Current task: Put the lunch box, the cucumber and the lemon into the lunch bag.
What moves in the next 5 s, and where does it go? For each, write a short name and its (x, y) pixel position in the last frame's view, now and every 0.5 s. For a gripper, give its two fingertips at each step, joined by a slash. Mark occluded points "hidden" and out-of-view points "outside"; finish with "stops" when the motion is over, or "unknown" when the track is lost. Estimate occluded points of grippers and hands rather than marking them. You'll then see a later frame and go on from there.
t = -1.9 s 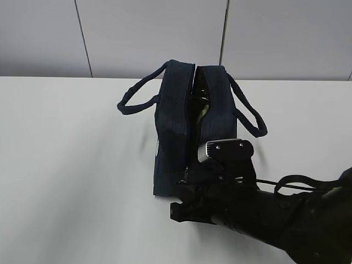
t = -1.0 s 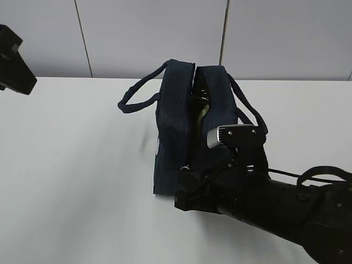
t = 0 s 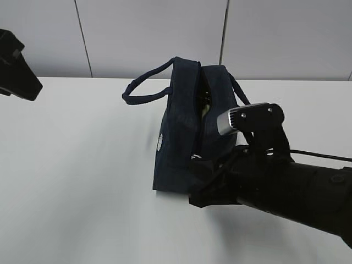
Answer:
robot's left gripper: (12, 86)/(31, 90) (20, 85)/(38, 88) (39, 106)/(56, 110) (71, 117)/(86, 122) (101, 112)/(115, 118) (134, 113)/(149, 121) (148, 114)/(169, 125) (168, 120)/(182, 128) (175, 128)/(176, 128) (176, 128)/(177, 128) (181, 131)/(182, 131)
robot's right gripper: (193, 167)/(193, 167) (186, 147)/(186, 147) (185, 123)/(185, 123) (186, 108)/(186, 108) (202, 80)/(202, 80) (205, 80)/(205, 80) (207, 79)/(207, 79) (208, 79)/(208, 79) (210, 77)/(210, 77) (221, 60)/(221, 60) (217, 47)/(217, 47)

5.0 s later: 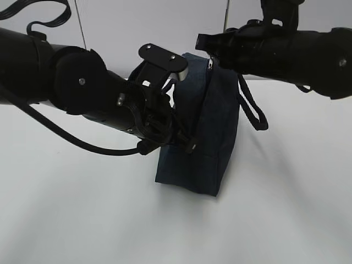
dark blue lunch bag: (200, 124) (200, 124) (201, 123) (200, 122) (201, 123) (201, 125) (201, 126) (199, 126) (199, 127) (197, 128) (194, 130)
robot's left gripper: (181, 131)/(182, 131) (181, 131)/(182, 131) (181, 131)/(182, 131) (181, 131)/(182, 131) (181, 131)/(182, 132) (180, 137)/(182, 138) (167, 127)/(185, 135) (152, 57)/(172, 57) (167, 64)/(186, 63) (177, 89)/(190, 88) (179, 100)/(179, 100)
robot's right gripper: (216, 48)/(216, 48) (219, 44)/(219, 44) (222, 35)/(222, 35) (213, 38)/(213, 38) (223, 44)/(223, 44) (225, 53)/(225, 53) (224, 55)/(224, 55) (223, 52)/(223, 52) (223, 52)/(223, 52) (223, 52)/(223, 52) (223, 55)/(223, 55)

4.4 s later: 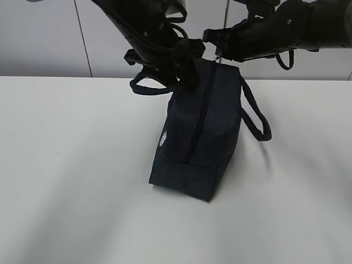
dark blue lunch bag: (198, 128) (194, 130) (191, 131) (192, 133) (191, 134) (190, 135) (189, 135) (188, 135) (185, 135) stops
robot's left gripper: (175, 86)/(191, 85) (180, 97)/(180, 97) (178, 101)/(178, 101) (184, 98)/(184, 98) (186, 99)/(186, 99) (178, 100)/(188, 101) (168, 70)/(184, 70) (181, 73)/(196, 73) (188, 88)/(189, 88) stops
robot's right gripper: (223, 52)/(223, 52) (223, 55)/(223, 55) (223, 55)/(223, 55) (225, 59)/(225, 59) (219, 68)/(219, 68) (220, 72)/(220, 72) (220, 74)/(220, 74) (220, 75)/(220, 75) (220, 75)/(220, 75) (224, 75)/(224, 75) (223, 87)/(223, 87)

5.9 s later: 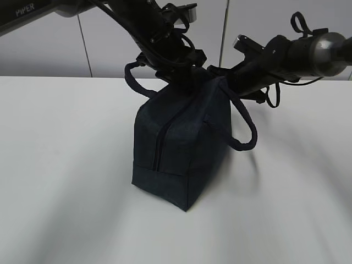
robot's left gripper: (187, 90)/(187, 90) (188, 92)/(188, 92) (187, 92)/(187, 92) (183, 90)/(183, 90) (166, 86)/(175, 85) (158, 82)/(175, 81) (137, 52)/(155, 54) (113, 44)/(133, 47) (80, 28)/(102, 31) (30, 37)/(51, 40) outside
robot's right gripper: (222, 96)/(222, 96) (221, 96)/(221, 96) (214, 84)/(223, 87) (219, 70)/(230, 71) (246, 47)/(260, 45) (255, 44)/(270, 42) (254, 24)/(269, 23) (281, 1)/(299, 1) outside outside outside

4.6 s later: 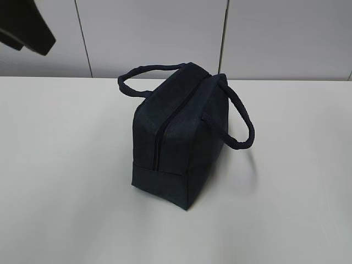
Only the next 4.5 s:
robot's left gripper: (20, 44)/(40, 47) outside outside stops

